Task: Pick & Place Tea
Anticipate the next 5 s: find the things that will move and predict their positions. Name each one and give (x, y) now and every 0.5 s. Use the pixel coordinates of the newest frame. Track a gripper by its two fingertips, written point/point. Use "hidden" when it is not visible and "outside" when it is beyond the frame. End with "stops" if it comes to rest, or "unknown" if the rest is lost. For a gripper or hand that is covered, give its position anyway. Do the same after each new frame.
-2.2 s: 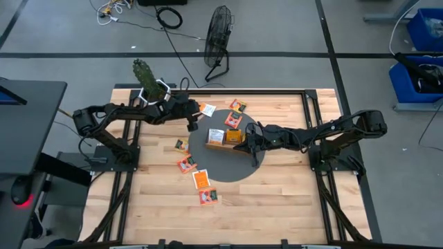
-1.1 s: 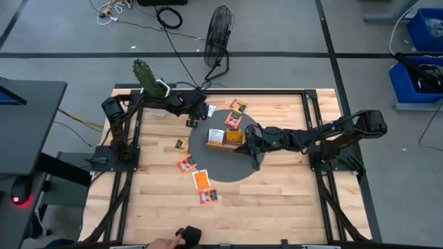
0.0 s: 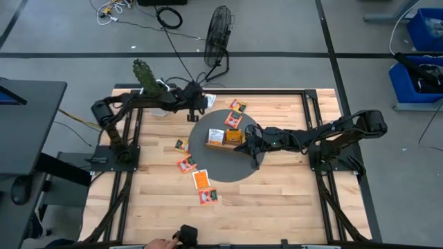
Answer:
white and orange tea packet: (208, 100) (210, 114) (213, 128) (215, 140) (217, 141) (220, 138) (223, 133) (224, 127) (224, 127) (223, 127) (217, 133)
robot's left gripper: (201, 102)/(201, 102) (209, 110)/(209, 110) (206, 136)/(206, 136) (211, 142)/(211, 142) (211, 142)/(211, 142) (216, 128)/(215, 130) (216, 121)/(212, 130) (219, 120)/(216, 128) (218, 124)/(218, 124) (218, 125)/(218, 125) (211, 130)/(211, 131)
robot's right gripper: (234, 150)/(234, 149) (234, 144)/(234, 144) (230, 138)/(230, 133) (223, 144)/(223, 134) (221, 145)/(221, 139) (223, 140)/(223, 140) (227, 133)/(227, 133) (226, 127)/(226, 127) (226, 128)/(226, 128) (226, 130)/(226, 129) (230, 125)/(233, 118)

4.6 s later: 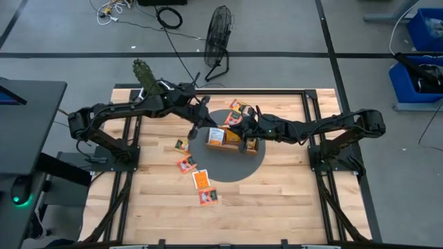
white and orange tea packet: (223, 127) (215, 135) stops
robot's left gripper: (217, 126)/(217, 126) (211, 131)/(211, 131) (211, 134)/(211, 134) (211, 134)/(211, 134) (212, 131)/(212, 134) (211, 118)/(210, 124) (209, 108)/(210, 113) stops
robot's right gripper: (227, 128)/(227, 127) (230, 125)/(234, 117) (230, 126)/(234, 117) (230, 126)/(235, 118) (231, 127)/(235, 118) (232, 124)/(237, 115) (240, 111)/(244, 106) (244, 104)/(249, 102) stops

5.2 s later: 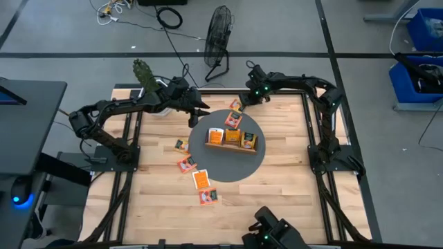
yellow tea packet: (237, 106) (240, 105) (242, 105) (242, 106) (234, 114) (226, 122) (226, 121) (229, 118) (232, 117) stops
robot's left gripper: (209, 108)/(210, 114) (209, 109)/(209, 114) (209, 108)/(209, 114) (211, 107)/(211, 112) (219, 112)/(219, 118) (222, 118)/(222, 124) (221, 123)/(221, 125) (223, 122)/(223, 122) (228, 116)/(228, 117) (230, 121)/(230, 122) (230, 121)/(230, 122)
robot's right gripper: (242, 106)/(248, 106) (242, 107)/(243, 107) (248, 105)/(248, 105) (251, 103)/(251, 103) (242, 116)/(242, 116) (234, 122)/(234, 122) (233, 124)/(233, 124) (237, 122)/(238, 120) (246, 132)/(247, 130) (254, 131)/(254, 130) (239, 134)/(243, 124)

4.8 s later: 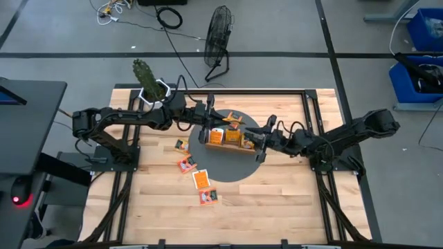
yellow tea packet: (233, 120) (233, 120) (233, 120) (235, 123) (243, 132) (248, 139) stops
robot's left gripper: (230, 122)/(230, 122) (230, 121)/(230, 122) (230, 121)/(230, 122) (230, 119)/(229, 124) (224, 117)/(224, 122) (219, 120)/(219, 124) (210, 123)/(209, 127) (208, 126)/(208, 129) (205, 130)/(205, 133) (193, 137)/(193, 140) (178, 133)/(180, 135)
robot's right gripper: (244, 134)/(245, 129) (239, 133)/(244, 122) (242, 130)/(244, 124) (244, 127)/(244, 127) (252, 128)/(252, 128) (255, 135)/(255, 135) (252, 141)/(252, 141) (251, 142)/(251, 142) (252, 142)/(253, 137) (252, 139)/(255, 130) (252, 138)/(255, 130)

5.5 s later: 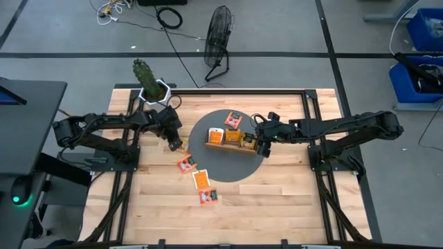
yellow tea packet: (183, 146) (183, 146) (182, 146) (182, 146) (182, 146) (182, 147) (184, 148) (189, 144) (200, 142) (214, 142) (220, 141)
robot's left gripper: (178, 138)/(180, 140) (180, 142)/(181, 144) (181, 141)/(182, 143) (175, 135)/(178, 139) (175, 135)/(181, 142) (179, 139)/(182, 144) (182, 143)/(182, 143) (186, 137)/(186, 137) (197, 133)/(197, 133) (214, 134)/(214, 134) (222, 136)/(222, 136)
robot's right gripper: (253, 138)/(255, 130) (253, 138)/(256, 130) (253, 138)/(256, 130) (253, 139)/(256, 131) (253, 141)/(255, 133) (253, 142)/(255, 133) (251, 141)/(253, 132) (245, 142)/(247, 133) (238, 141)/(239, 133) (232, 137)/(233, 128) (225, 136)/(226, 128)

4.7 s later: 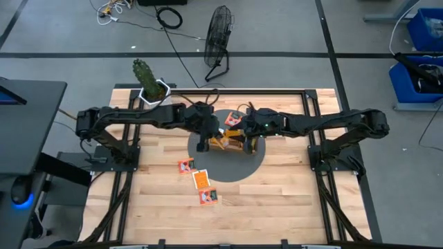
yellow tea packet: (219, 142) (221, 141) (223, 140) (223, 137) (224, 133) (224, 128) (220, 125) (213, 124) (208, 124) (207, 125) (209, 128)
robot's left gripper: (220, 134)/(220, 134) (218, 135)/(218, 135) (220, 135)/(220, 135) (222, 134)/(222, 134) (220, 122)/(220, 126) (209, 123)/(209, 127) (202, 124)/(202, 128) (203, 125)/(203, 129) (203, 124)/(203, 129) (203, 126)/(203, 126) (204, 129)/(204, 129)
robot's right gripper: (229, 137)/(230, 128) (227, 138)/(228, 129) (225, 141)/(226, 133) (226, 139)/(226, 138) (229, 135)/(229, 135) (226, 130)/(226, 130) (220, 126)/(220, 126) (212, 126)/(212, 126) (207, 126)/(207, 126) (207, 127)/(207, 127) (213, 130)/(213, 127)

